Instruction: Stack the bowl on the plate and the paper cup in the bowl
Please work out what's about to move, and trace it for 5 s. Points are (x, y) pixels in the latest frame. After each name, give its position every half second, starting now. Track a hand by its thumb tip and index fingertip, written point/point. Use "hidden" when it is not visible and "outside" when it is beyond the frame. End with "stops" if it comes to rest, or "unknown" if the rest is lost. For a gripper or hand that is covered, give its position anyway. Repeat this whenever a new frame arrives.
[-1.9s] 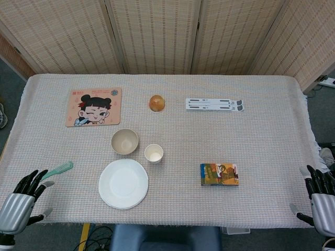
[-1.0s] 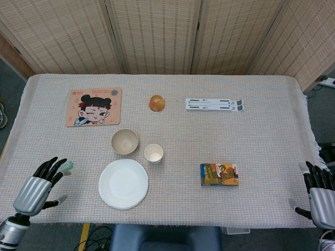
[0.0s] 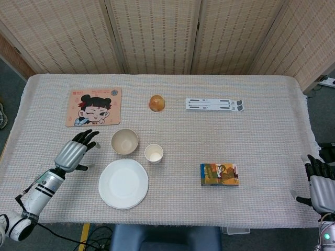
beige bowl: (125, 142) (125, 142) (125, 142) (125, 142) (125, 142) (126, 141) (121, 140) (118, 141) (115, 151) (115, 164) (116, 174)
left robot hand: (93, 166)/(99, 147) (106, 159)/(113, 144) (113, 159)/(119, 146) (118, 157)/(122, 147) (121, 156)/(124, 149) (124, 156)/(124, 150) (123, 155)/(122, 150) (120, 156)/(119, 151) (115, 168)/(113, 164) (114, 181)/(112, 178) (117, 191)/(114, 189)
right robot hand: (292, 191)/(302, 156) (295, 187)/(306, 153) (298, 187)/(311, 153) (302, 186)/(316, 151) (304, 185)/(318, 151) (303, 186)/(317, 151) (303, 185)/(317, 151) (300, 185)/(312, 151) (296, 187)/(306, 152) (294, 190)/(304, 154) (293, 192)/(302, 156)

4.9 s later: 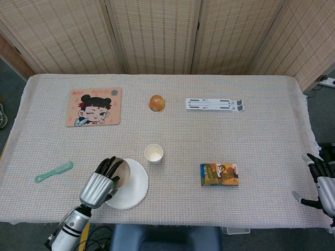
beige bowl: (116, 173) (117, 179) (116, 181) (117, 182) (120, 182) stops
left robot hand: (116, 190)/(114, 188) (118, 196)/(115, 192) (117, 198)/(115, 194) (119, 199)/(116, 195) (121, 199)/(121, 193) (117, 199)/(123, 185) (115, 195)/(122, 175) (124, 186)/(133, 159) (133, 172)/(146, 142) (137, 165)/(149, 140) (140, 166)/(152, 142)
right robot hand: (293, 192)/(303, 155) (293, 194)/(302, 157) (292, 194)/(301, 157) (293, 194)/(302, 157) (294, 194)/(304, 157) (295, 194)/(306, 157) (297, 193)/(309, 156) (300, 191)/(313, 155) (303, 188)/(317, 153) stops

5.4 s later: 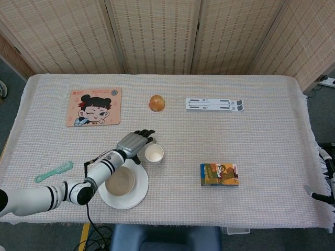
white paper cup: (154, 154) (154, 154) (156, 155) (156, 156) (152, 155) (139, 159) (126, 169) (119, 175) (119, 179) stops
left robot hand: (144, 166)/(155, 142) (146, 167)/(158, 144) (150, 166)/(161, 146) (151, 166)/(161, 147) (148, 165)/(158, 146) (136, 170)/(146, 149) (124, 182)/(131, 159) (117, 188)/(124, 164) (117, 191)/(124, 168) stops
right robot hand: (305, 186)/(319, 150) (305, 186)/(319, 150) (306, 187)/(321, 151) (307, 187)/(321, 151) (306, 187)/(321, 151) (301, 186)/(314, 151) (297, 188)/(308, 153) (295, 190)/(306, 154) (296, 191)/(307, 154) stops

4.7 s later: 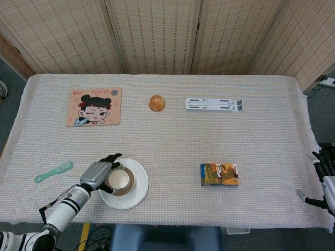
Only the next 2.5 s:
left robot hand: (117, 192)/(124, 169) (119, 192)/(125, 167) (119, 195)/(125, 167) (86, 189)/(87, 157) (53, 191)/(50, 158) (33, 199)/(28, 168)
right robot hand: (297, 191)/(308, 154) (298, 190)/(310, 154) (299, 190)/(311, 154) (296, 191)/(307, 155) (292, 195)/(302, 159) (287, 198)/(297, 163)

